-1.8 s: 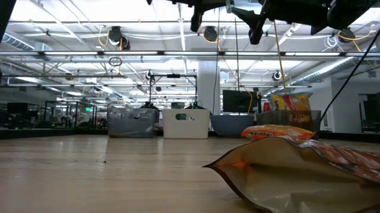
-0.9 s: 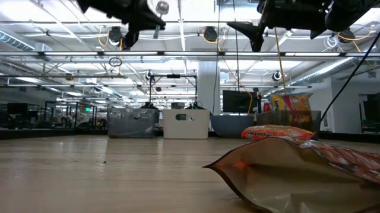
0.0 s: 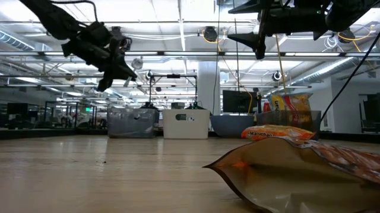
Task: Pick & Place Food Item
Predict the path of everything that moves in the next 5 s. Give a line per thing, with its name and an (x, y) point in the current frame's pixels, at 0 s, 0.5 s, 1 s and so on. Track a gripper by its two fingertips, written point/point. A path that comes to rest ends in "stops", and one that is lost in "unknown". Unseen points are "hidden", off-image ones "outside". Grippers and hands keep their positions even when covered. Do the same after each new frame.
metal measuring spoon: (133, 70) (137, 86) (139, 101) (140, 114) (139, 115) (139, 115) (139, 116) (138, 127) hidden hidden hidden
robot's left gripper: (136, 77)/(137, 76) (136, 94)/(136, 93) (134, 108)/(134, 106) (133, 118)/(133, 117) (132, 119)/(133, 119) (130, 122)/(131, 121) (131, 122)/(132, 121) (129, 129)/(130, 128) (128, 130)/(131, 128) (135, 112)/(138, 110) (142, 67)/(144, 65)
robot's right gripper: (227, 13)/(227, 35) (227, 20)/(228, 41) (227, 23)/(228, 44) (227, 25)/(229, 45) (227, 25)/(229, 45) (227, 27)/(229, 46) (227, 28)/(229, 47) (227, 28)/(229, 47) (225, 34)/(228, 52) stops

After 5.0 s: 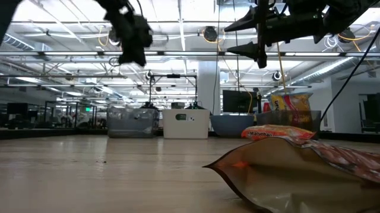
orange Maruchan ramen packet: (278, 134) (278, 134) (278, 134) (278, 134) (278, 134) (278, 134) (278, 134) (278, 134) (276, 133) (267, 129) (267, 98)
robot's left gripper: (142, 67)/(144, 65) (133, 9)/(133, 4) (144, 18)/(143, 11) outside outside outside outside (160, 1)/outside stops
robot's right gripper: (224, 31)/(227, 50) (224, 33)/(228, 51) (224, 28)/(227, 47) (224, 22)/(228, 44) (267, 56)/(280, 73) (291, 82)/(306, 101) (300, 111)/(317, 131) (299, 125)/(318, 141) (298, 130)/(310, 139) (291, 124)/(291, 124) (263, 74)/(263, 74)

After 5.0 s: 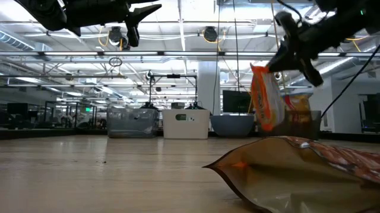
orange Maruchan ramen packet: (267, 98) (262, 67) (263, 53) (268, 61) (274, 70) (281, 84) (281, 92) (280, 98) (280, 105) (277, 106) (274, 107)
robot's left gripper: (160, 3)/outside (160, 3)/outside outside outside outside outside outside outside outside stops
robot's right gripper: (263, 74)/(263, 74) (266, 37)/(266, 37) (265, 36)/(265, 36) (268, 44)/(268, 44) (278, 52)/(278, 52) (283, 71)/(283, 71) (284, 73)/(284, 73) (288, 91)/(288, 91) (281, 91)/(281, 91) (274, 89)/(280, 92) (260, 67)/(271, 73)

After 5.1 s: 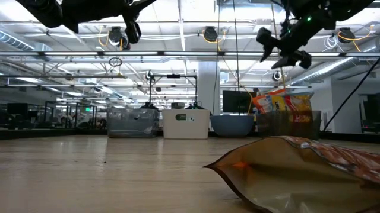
robot's left gripper: outside outside (151, 6)/outside outside outside outside outside outside outside stops
robot's right gripper: (261, 62)/(271, 68) (241, 6)/(243, 19) outside/(231, 12) (306, 18)/(297, 50) (348, 59)/(341, 92) (330, 85)/(326, 117) (335, 91)/(330, 134) (336, 131)/(336, 169) (359, 129)/(359, 163) (311, 134)/(314, 158) (311, 132)/(315, 160)

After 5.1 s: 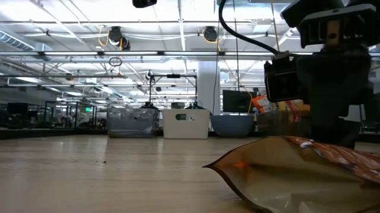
taco seasoning mix pouch: (306, 175) (306, 175) (301, 179) (296, 183) (296, 183) (296, 183) (293, 183) (290, 181) (297, 174) (307, 168) (288, 142)
robot's right gripper: (317, 133)/(319, 160) (325, 136)/(325, 164) (335, 154)/(334, 181) (344, 160)/(341, 186) (342, 155)/(338, 182) (339, 151)/(334, 178) (353, 149)/(344, 177) (377, 199)/outside outside (316, 167)/(316, 167) (272, 111)/(272, 111)

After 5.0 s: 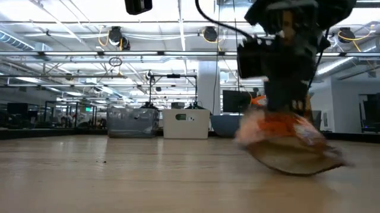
taco seasoning mix pouch: (288, 142) (261, 111) (242, 72) (229, 48) (220, 30) (213, 15) (215, 14) (217, 13) (213, 9) (210, 9) (209, 8)
robot's right gripper: (272, 111)/(272, 111) (260, 68)/(260, 68) (242, 33)/(242, 33) outside outside outside outside outside outside stops

